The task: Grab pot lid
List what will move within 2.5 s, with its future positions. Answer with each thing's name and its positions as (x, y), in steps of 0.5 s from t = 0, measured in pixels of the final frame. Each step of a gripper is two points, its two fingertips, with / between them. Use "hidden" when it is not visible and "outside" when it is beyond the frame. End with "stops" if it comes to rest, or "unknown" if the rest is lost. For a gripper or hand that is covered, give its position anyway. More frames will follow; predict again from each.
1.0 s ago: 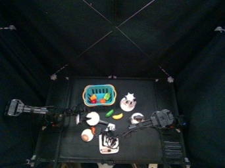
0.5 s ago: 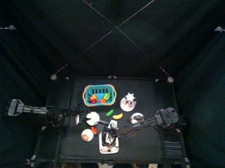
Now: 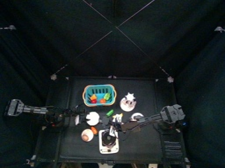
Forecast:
robot's right gripper: (109, 127)/(112, 119) (112, 130)/(114, 123) (116, 133)/(116, 127) (113, 140)/(112, 132) (111, 142)/(110, 134) (110, 141)/(109, 134)

